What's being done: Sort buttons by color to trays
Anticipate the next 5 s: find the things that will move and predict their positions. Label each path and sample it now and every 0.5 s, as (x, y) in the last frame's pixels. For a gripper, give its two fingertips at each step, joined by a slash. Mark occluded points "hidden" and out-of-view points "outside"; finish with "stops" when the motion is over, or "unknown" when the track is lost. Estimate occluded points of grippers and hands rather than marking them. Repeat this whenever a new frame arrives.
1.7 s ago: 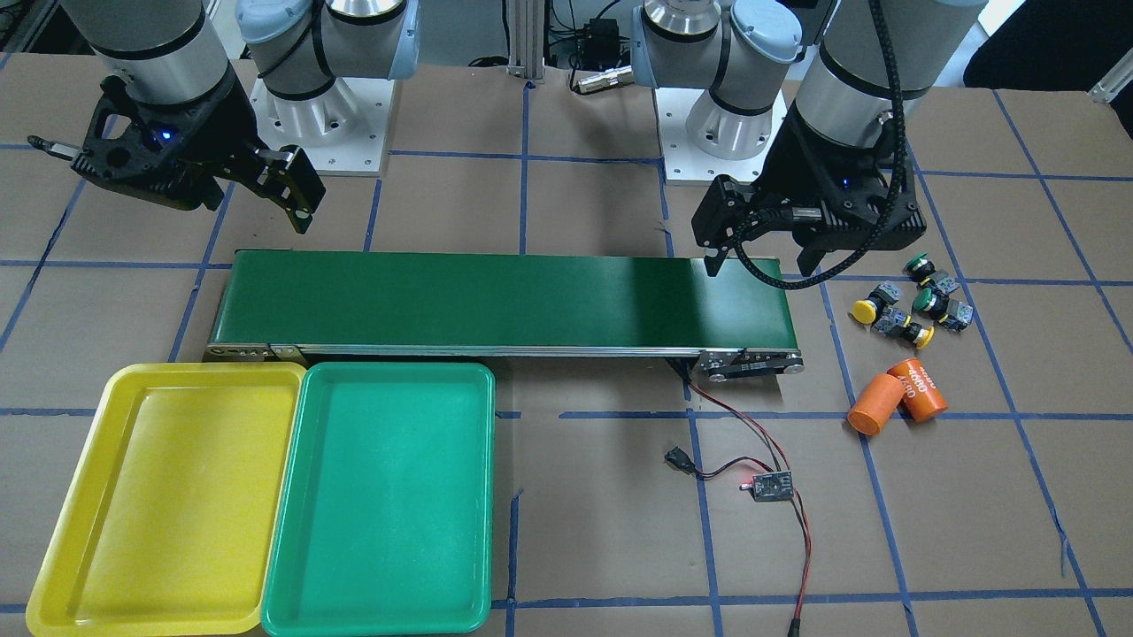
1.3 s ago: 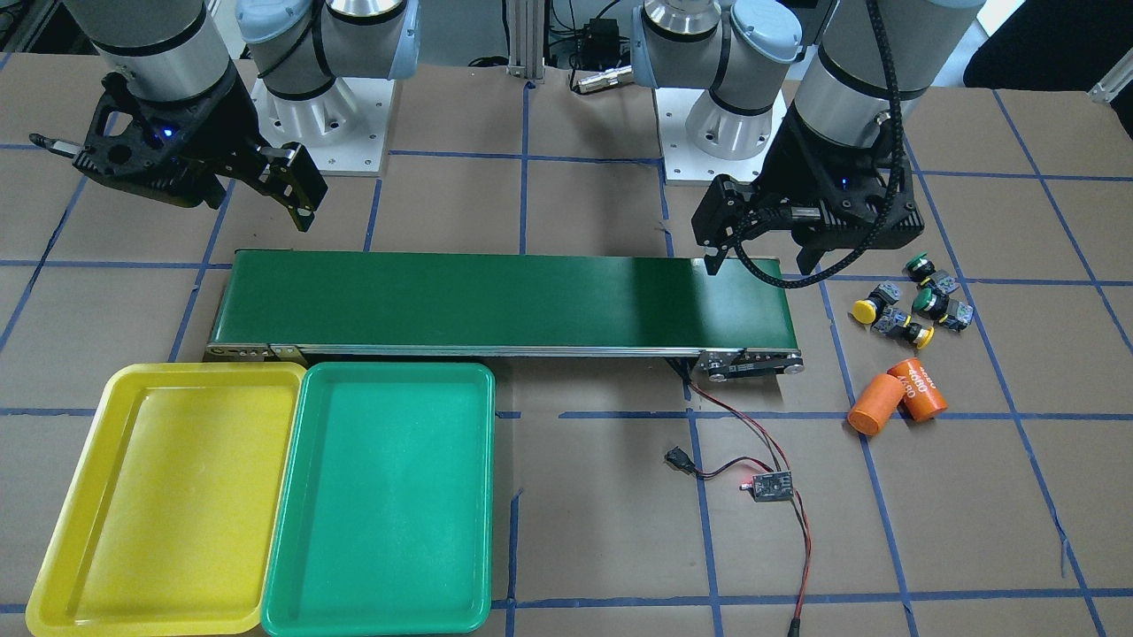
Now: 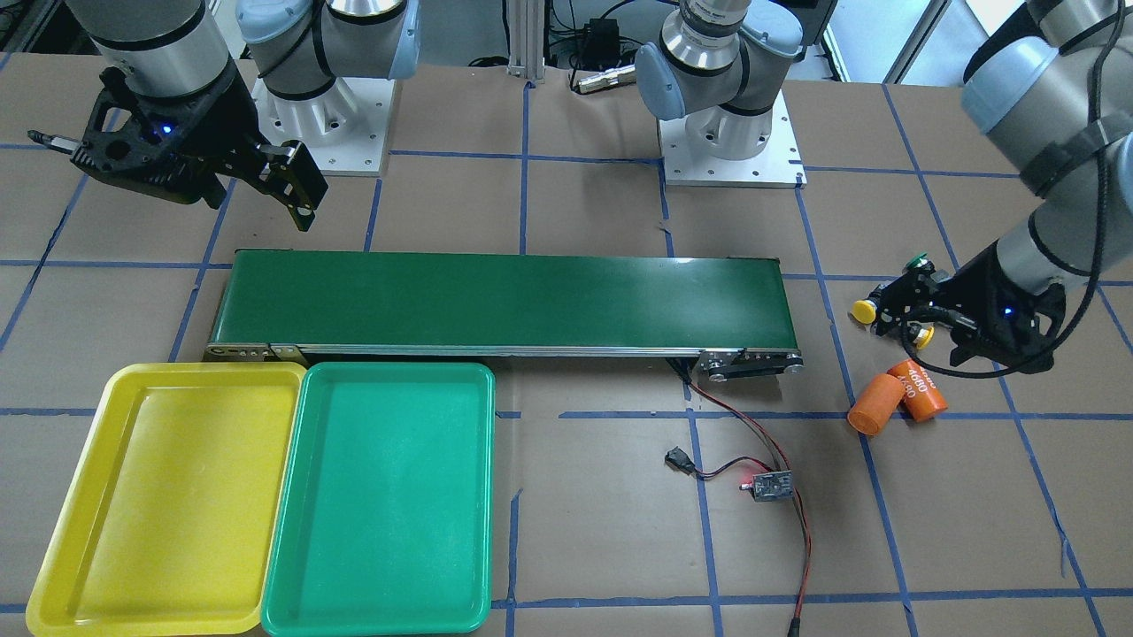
plain orange cylinder: (875, 403) (873, 403) (872, 403) (851, 380) (821, 345) (781, 319) (726, 305) (686, 293) (674, 291) (663, 292) (651, 292)
robot's left gripper: (948, 355)/(880, 327) (904, 403)/(850, 364) (893, 408)/(845, 367) (890, 404)/(863, 381) (868, 365)/(846, 337) (781, 321)/(769, 291) (726, 316)/(720, 287) (715, 320)/(704, 271) (796, 330)/(766, 280) (912, 331)/(856, 293) (936, 351)/(878, 331)

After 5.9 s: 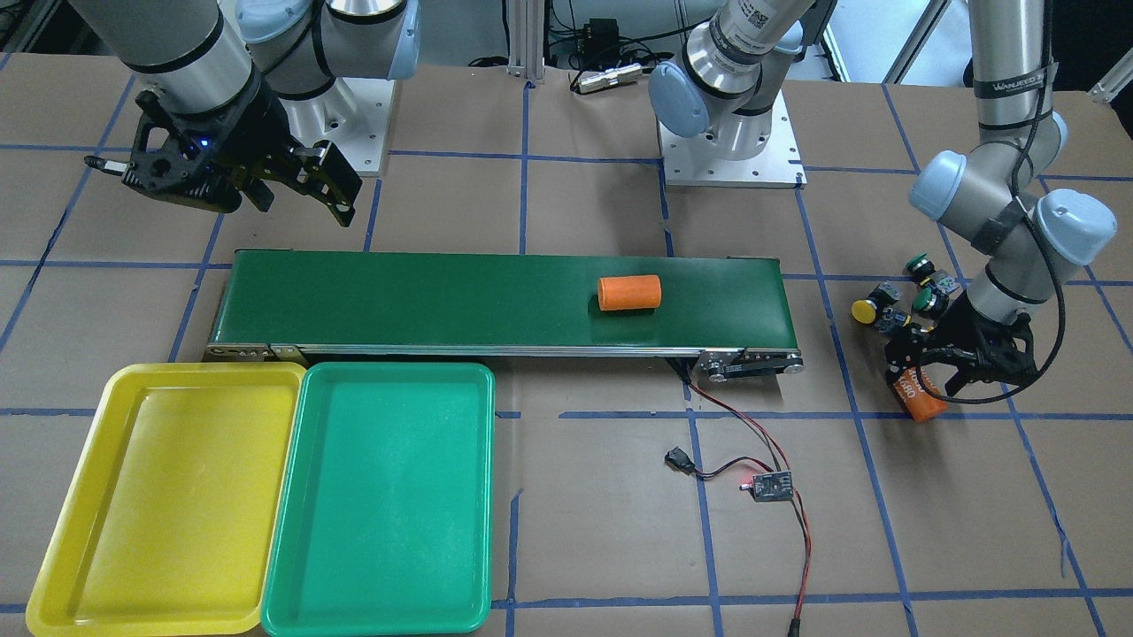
plain orange cylinder: (628, 292) (617, 292) (605, 292) (594, 292) (583, 292) (571, 292) (557, 292) (542, 292) (529, 292) (517, 292) (504, 291)
orange cylinder marked 4680: (917, 391) (896, 382) (875, 374) (847, 363) (755, 334) (704, 312) (674, 300) (662, 299) (650, 298) (639, 297) (626, 297)
robot's left gripper: (944, 392)/(888, 380) (942, 404)/(908, 397) (930, 407)/(895, 395) (851, 376)/(820, 354) (731, 343)/(712, 313) (677, 322)/(671, 291) (671, 314)/(667, 283) (708, 331)/(693, 278) (809, 347)/(780, 293) (902, 342)/(867, 291) (941, 348)/(901, 302)
robot's right gripper: (344, 218)/(270, 205) (332, 217)/(256, 202) (331, 219)/(256, 204) (326, 222)/(250, 206) (319, 226)/(243, 209) (315, 228)/(239, 211) (314, 225)/(237, 210) (317, 221)/(239, 209) (311, 216)/(231, 203) (315, 204)/(237, 191) (311, 195)/(231, 182)

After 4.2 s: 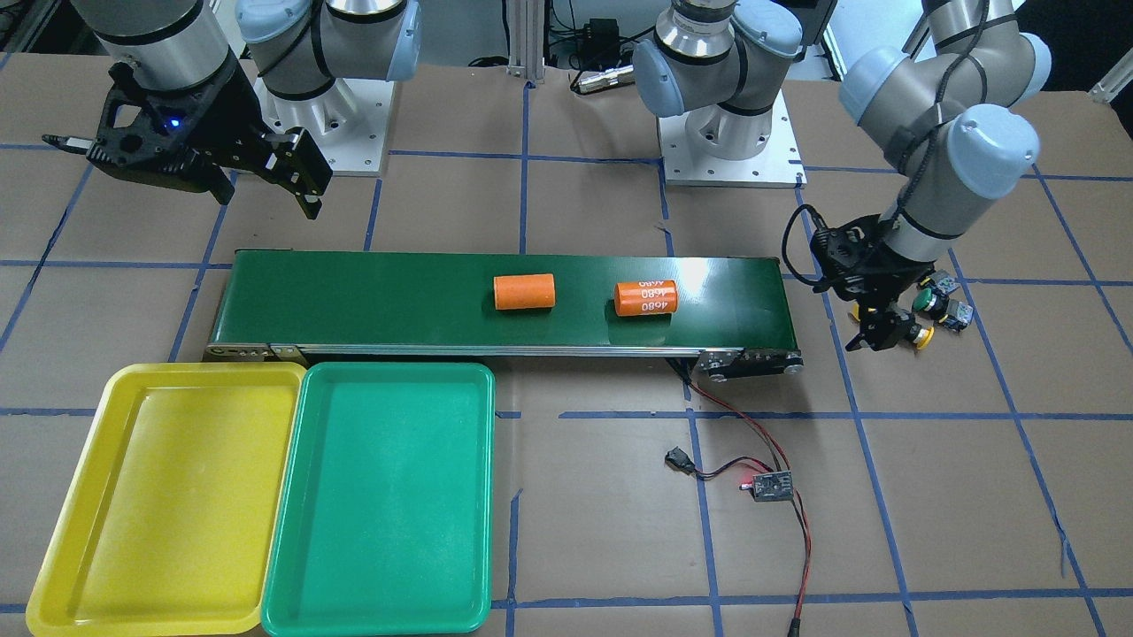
plain orange cylinder: (524, 292) (512, 291) (500, 291) (487, 290) (473, 290) (460, 290) (448, 290) (435, 290) (421, 290) (408, 289) (394, 288)
orange cylinder marked 4680: (646, 297) (634, 297) (622, 297) (609, 297) (597, 297) (585, 297) (573, 297) (560, 297) (546, 297) (532, 296) (518, 296)
yellow push button: (905, 327) (905, 327) (905, 327) (905, 327) (906, 326) (905, 327) (903, 328) (898, 329) (847, 323) (795, 318) (735, 310)
robot's left gripper: (848, 346)/(818, 293) (928, 343)/(889, 295) (939, 349)/(900, 303) (930, 350)/(894, 305) (921, 350)/(886, 305) (923, 353)/(888, 308) (922, 355)/(890, 313) (907, 346)/(893, 328) (909, 340)/(897, 323) (860, 342)/(851, 323) (751, 324)/(743, 304)
robot's right gripper: (312, 211)/(233, 198) (317, 201)/(238, 188) (310, 188)/(228, 177) stops

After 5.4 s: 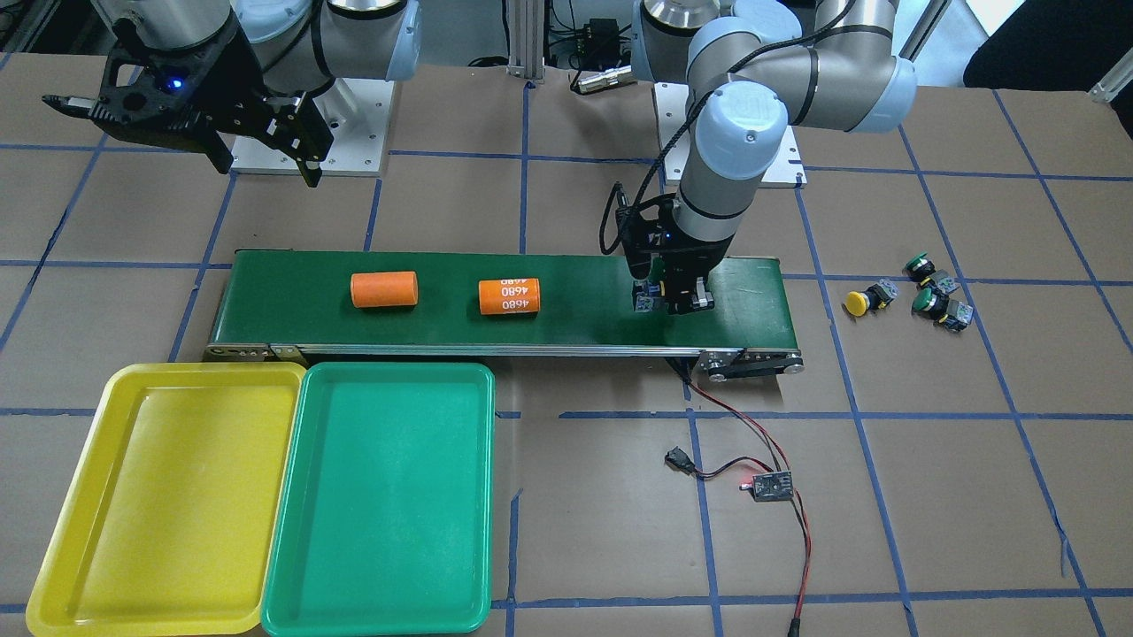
plain orange cylinder: (384, 288) (373, 288) (359, 288) (343, 288) (328, 288) (315, 287) (301, 287) (286, 287) (272, 287) (258, 286) (244, 285)
orange cylinder marked 4680: (508, 296) (498, 296) (485, 296) (469, 296) (454, 296) (440, 296) (427, 296) (413, 295) (400, 294) (385, 294) (372, 294)
yellow push button: (660, 297) (649, 298) (636, 299) (621, 299) (606, 299) (594, 299) (581, 299) (568, 299) (554, 299) (540, 299) (527, 299)
yellow push button: (869, 299) (869, 299) (869, 299) (869, 299) (869, 299) (869, 299) (873, 303) (877, 310) (825, 321) (737, 306) (657, 292)
robot's left gripper: (679, 310)/(672, 290) (666, 303)/(654, 274) (742, 320)/(710, 275) (871, 326)/(831, 281) (914, 318)/(873, 275) (892, 321)/(857, 279) (876, 316)/(861, 296) (880, 323)/(868, 306) (833, 335)/(826, 315) (714, 323)/(709, 303) (655, 302)/(649, 281)

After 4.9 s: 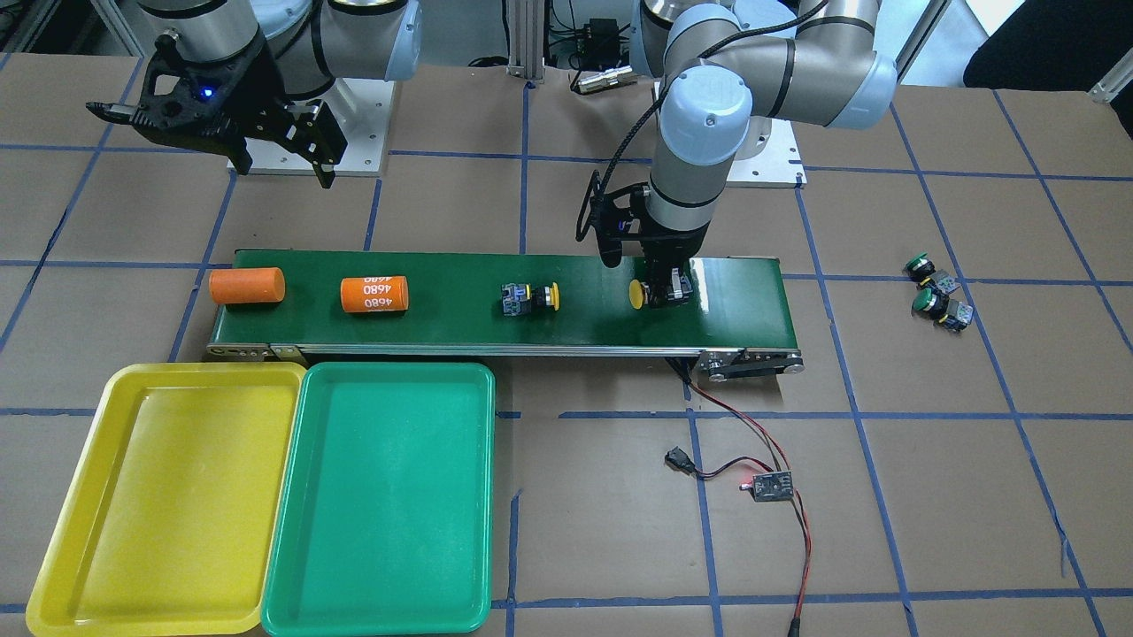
plain orange cylinder: (246, 285) (232, 285) (195, 298) (153, 314) (124, 313) (106, 297) (99, 290) stops
orange cylinder marked 4680: (374, 294) (361, 294) (348, 294) (335, 294) (322, 293) (307, 292) (294, 292) (280, 292) (266, 292) (251, 292) (236, 292)
yellow push button: (529, 299) (517, 299) (504, 298) (491, 298) (479, 297) (466, 297) (453, 297) (440, 297) (422, 299) (377, 310) (332, 321)
yellow push button: (660, 290) (642, 302) (628, 304) (615, 304) (603, 304) (590, 304) (577, 304) (564, 304) (552, 304) (538, 304) (525, 304)
green push button: (942, 308) (942, 308) (942, 308) (942, 308) (942, 308) (942, 308) (946, 317) (949, 327) (930, 332) (832, 321) (734, 310)
robot's left gripper: (657, 303)/(652, 283) (686, 314)/(665, 271) (827, 338)/(783, 291) (930, 324)/(887, 280) (959, 319)/(921, 274) (957, 332)/(921, 288) (957, 343)/(923, 302) (948, 346)/(927, 319) (934, 357)/(917, 325) (832, 351)/(817, 317) (705, 329)/(690, 297)
robot's right gripper: (325, 182)/(250, 170) (324, 188)/(249, 174) (322, 194)/(254, 170) (318, 214)/(275, 170) (321, 246)/(313, 187) (360, 274)/(358, 217) (398, 306)/(393, 253) (407, 323)/(401, 269) (408, 322)/(402, 269) (407, 306)/(403, 277) (377, 321)/(373, 301)

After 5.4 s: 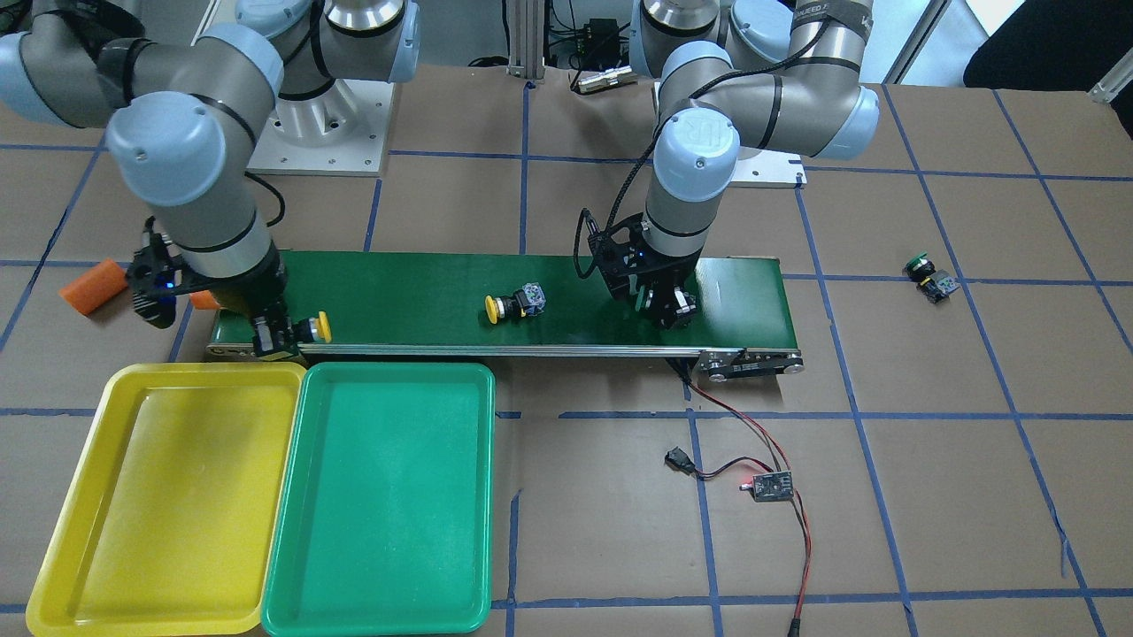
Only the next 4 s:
orange cylinder marked 4680: (225, 292) hidden hidden hidden (140, 327) stops
yellow push button: (301, 329) (268, 360) (234, 392) (214, 410) stops
yellow push button: (515, 304) (502, 304) (488, 303) (474, 303) (461, 303) (448, 303) (434, 303) (420, 303) (406, 303)
green push button: (666, 303) (653, 303) (641, 304) (628, 304) (614, 304) (600, 304) (587, 304) (574, 304) (560, 304)
robot's left gripper: (661, 322)/(646, 292) (706, 329)/(675, 284) (831, 324)/(794, 274) (928, 295)/(884, 254) (960, 275)/(907, 253) (949, 275)/(898, 268) (941, 280)/(907, 276) (933, 280)/(915, 278) (960, 274)/(914, 269)
robot's right gripper: (298, 349)/(294, 328) (210, 382)/(206, 361) (194, 405)/(187, 360) (187, 405)/(178, 344) (195, 350)/(187, 290) (247, 257)/(235, 199) (312, 272)/(302, 214) (353, 307)/(343, 250) (370, 320)/(358, 263)

